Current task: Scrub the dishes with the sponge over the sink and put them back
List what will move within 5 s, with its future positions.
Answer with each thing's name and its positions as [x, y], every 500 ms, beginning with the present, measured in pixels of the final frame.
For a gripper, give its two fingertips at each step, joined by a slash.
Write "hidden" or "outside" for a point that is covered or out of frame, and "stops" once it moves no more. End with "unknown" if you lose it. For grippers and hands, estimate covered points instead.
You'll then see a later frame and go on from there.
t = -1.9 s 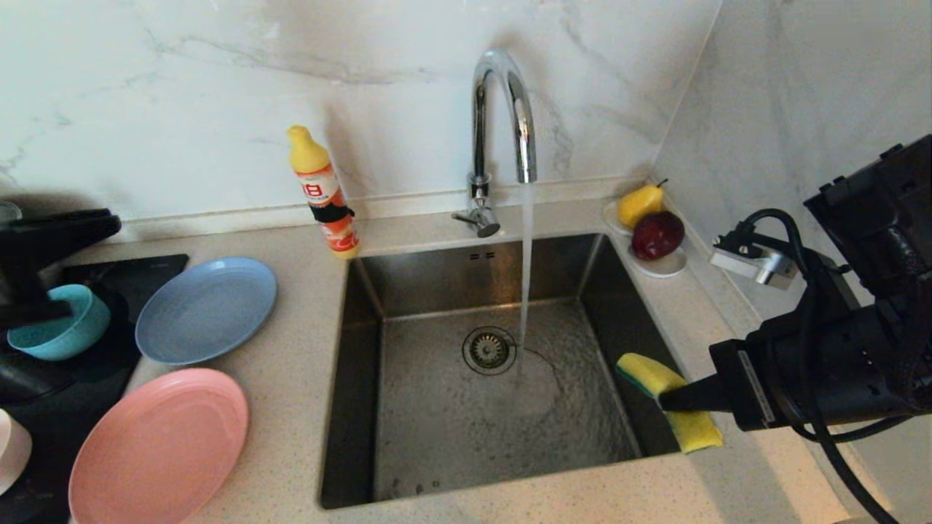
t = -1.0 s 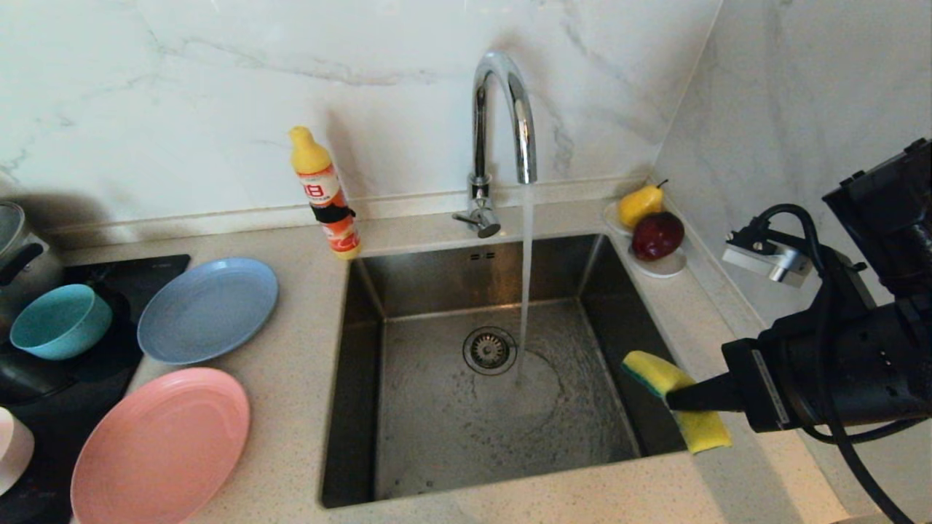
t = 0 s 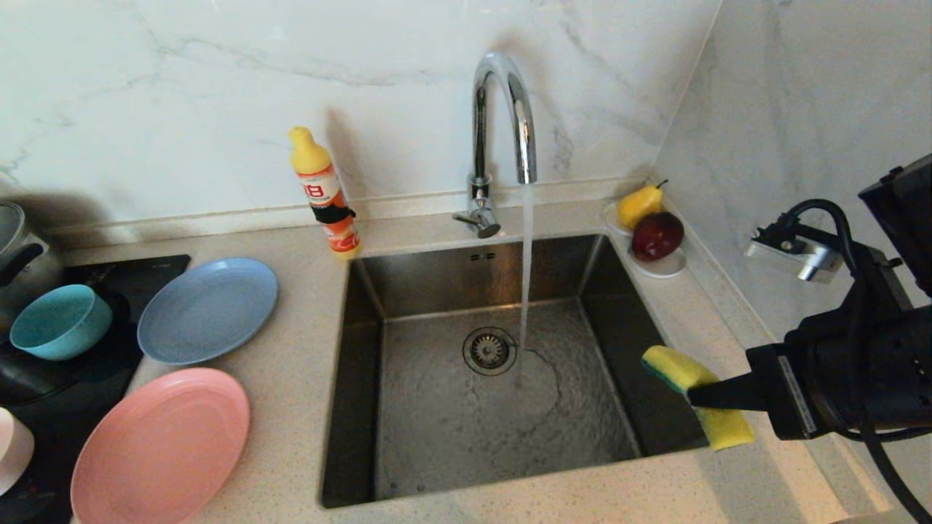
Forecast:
yellow-green sponge: [700, 396] [759, 424] [783, 460] [767, 465] [762, 440] [745, 419] [742, 407] [743, 400] stops
robot's right gripper: [698, 395]/[699, 395] [764, 423]/[765, 423] [790, 463]/[792, 462] [770, 468]/[771, 468] [759, 440]/[761, 440] [742, 422]/[744, 422] [739, 408]/[740, 408] [740, 407]/[742, 407] [718, 407]/[764, 401] [701, 404]/[767, 398] [690, 401]/[764, 403]

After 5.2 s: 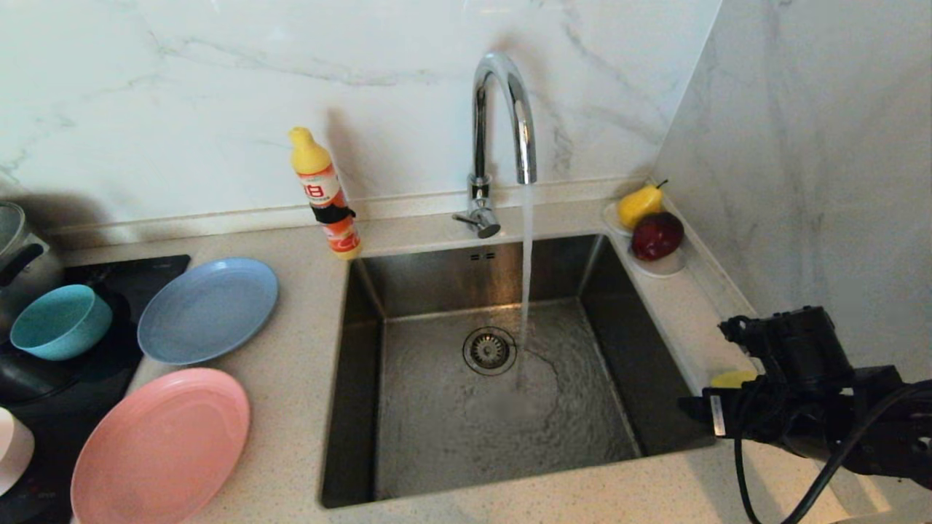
robot's right gripper: [687, 402]/[763, 406] [685, 394]/[763, 401] [689, 377]/[769, 385] [707, 350]/[792, 349] [741, 337]/[824, 316] [796, 364]/[844, 342] [869, 433]/[870, 432] outside outside stops

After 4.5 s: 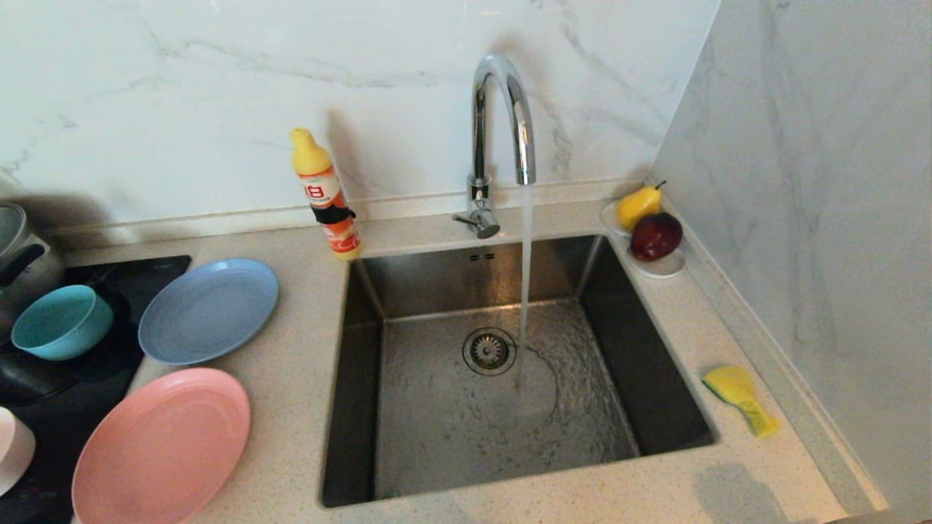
robot's left gripper: outside outside outside outside [263, 259]/[264, 259] [399, 270]/[400, 270] [435, 284]/[435, 284] [448, 273]/[448, 273] [455, 245]/[456, 244] [457, 236]/[458, 236] [460, 223]/[460, 223]

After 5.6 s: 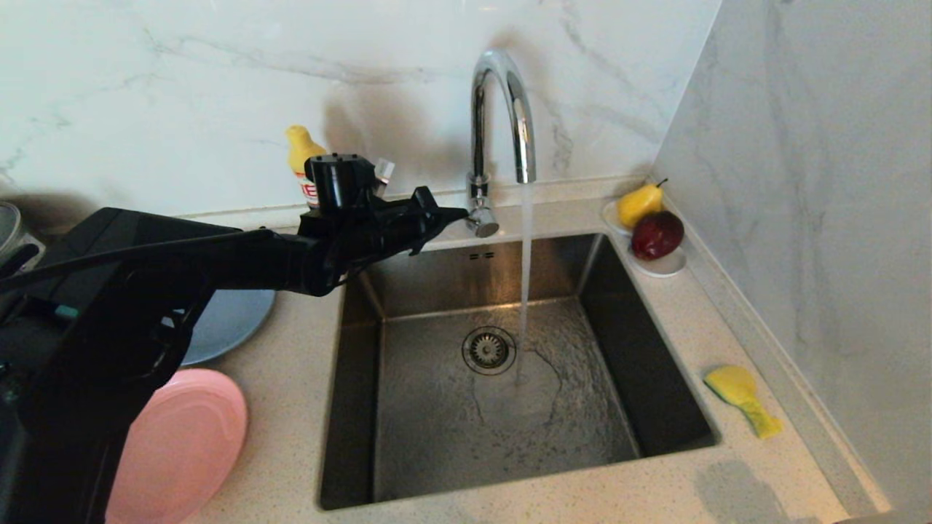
robot's left gripper: [459, 212]/[459, 211] [455, 207]/[455, 207] [441, 204]/[441, 204] [423, 201]/[423, 201] [300, 214]/[301, 214] [77, 227]/[79, 227] [77, 290]/[79, 289] [88, 335]/[90, 334] [85, 364]/[133, 335] [108, 378]/[163, 334] [124, 369]/[178, 321]

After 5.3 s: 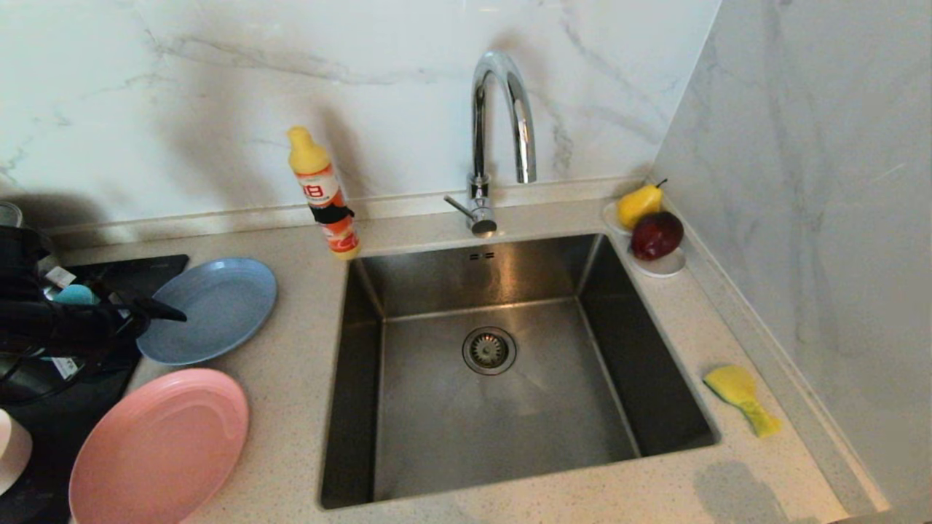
blue plate: [207, 310] [207, 310] [209, 309] [204, 304] [193, 297] [165, 320] [157, 377] [150, 413] [136, 424] [130, 431] [133, 436]
robot's left gripper: [128, 366]/[180, 318] [132, 365]/[184, 317] [143, 355]/[171, 331] [150, 346]/[151, 346] [130, 315]/[131, 314] [81, 338]/[82, 337] [58, 419]/[59, 418] [73, 436]/[74, 435] [54, 452]/[56, 451] [43, 463]/[44, 462] [46, 476]/[47, 475]

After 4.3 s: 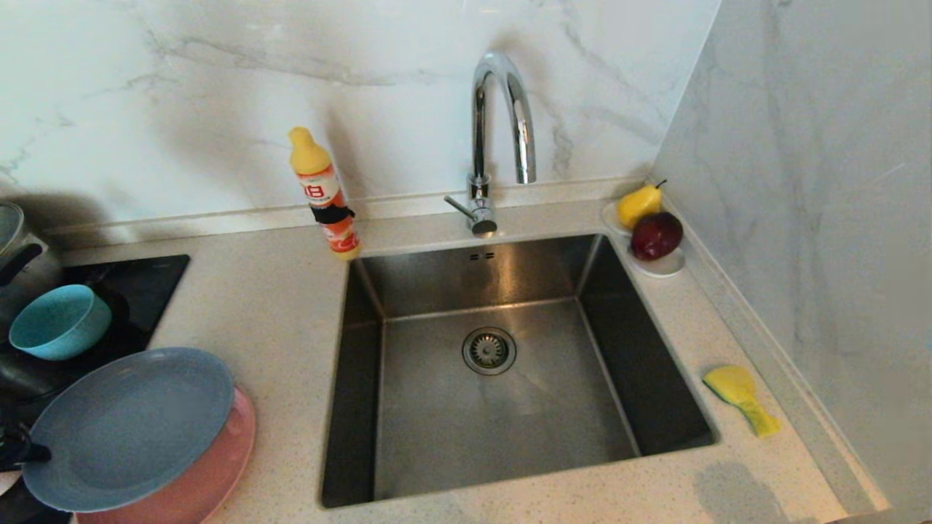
blue plate: [128, 429] [132, 434] [135, 438] [144, 448] [151, 450] [158, 450] stops
robot's left gripper: [37, 463]/[39, 463] [45, 466]/[46, 465] [40, 472]/[41, 472] [49, 494]/[50, 493] [66, 496]/[67, 496] [61, 502]/[79, 488] [26, 492]/[79, 451] outside/[26, 398] outside outside outside

